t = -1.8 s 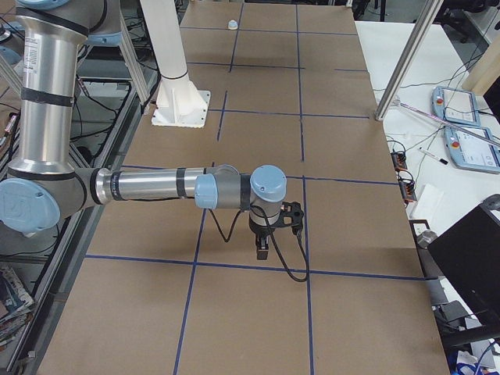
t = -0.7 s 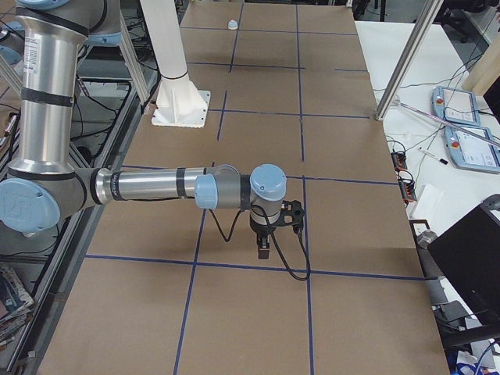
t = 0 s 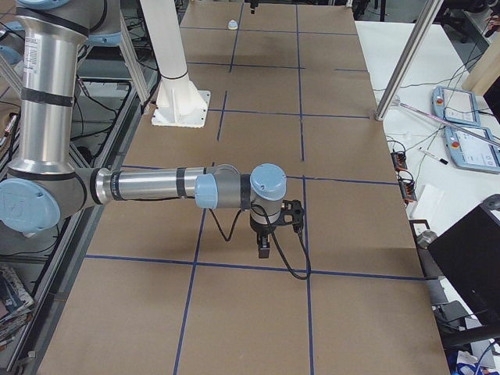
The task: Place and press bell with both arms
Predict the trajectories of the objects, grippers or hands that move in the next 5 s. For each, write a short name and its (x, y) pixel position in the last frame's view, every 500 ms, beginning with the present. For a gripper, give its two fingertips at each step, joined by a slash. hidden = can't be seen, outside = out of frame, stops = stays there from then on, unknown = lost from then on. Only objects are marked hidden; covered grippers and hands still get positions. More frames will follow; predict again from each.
small white and blue bell: (233, 25) (233, 25) (233, 25) (233, 25) (233, 25) (235, 25) (236, 26) (250, 21) (268, 24) (280, 42) (289, 66)
left gripper: (252, 14)/(252, 12) (241, 20)/(241, 18) (233, 24)/(233, 22) (232, 26)/(233, 23) (232, 27)/(232, 24) (233, 27)/(233, 25) (234, 27)/(234, 25) (248, 23)/(248, 21) (265, 27)/(266, 24) (279, 45)/(279, 42) (289, 70)/(289, 66)

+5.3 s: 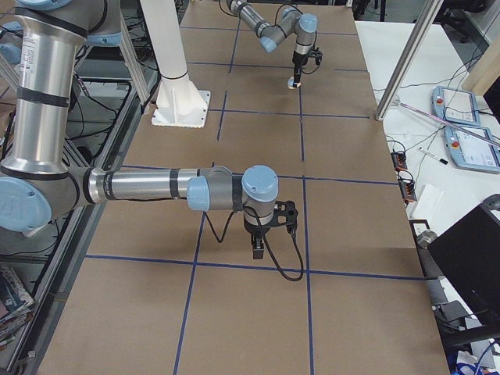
small white and blue bell: (294, 83) (296, 94) (298, 106) (299, 113) (299, 113) (299, 113) hidden hidden (299, 113) stops
left gripper: (295, 87)/(295, 84) (297, 98)/(297, 95) (299, 109)/(299, 106) (301, 112)/(301, 109) (301, 90)/(301, 87) (295, 52)/(295, 49) outside outside outside outside outside
right gripper: (258, 259)/(258, 255) (258, 259)/(258, 256) (258, 259)/(258, 256) (258, 259)/(258, 256) (263, 252)/(263, 249) (274, 234)/(274, 231) (286, 183)/(285, 180) (293, 141)/(292, 139) (290, 118)/(289, 117) (292, 110)/(291, 109) (296, 109)/(296, 108)

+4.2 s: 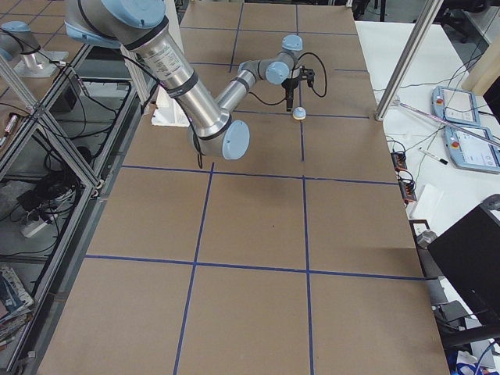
right gripper: (289, 111)/(288, 109) (293, 110)/(293, 108) (298, 109)/(297, 107) (302, 108)/(302, 106) (302, 111)/(301, 109) (307, 108)/(306, 107) (312, 105)/(311, 104) (320, 141)/(318, 140) (327, 178)/(324, 177) (302, 206)/(300, 204) (277, 234)/(276, 232)

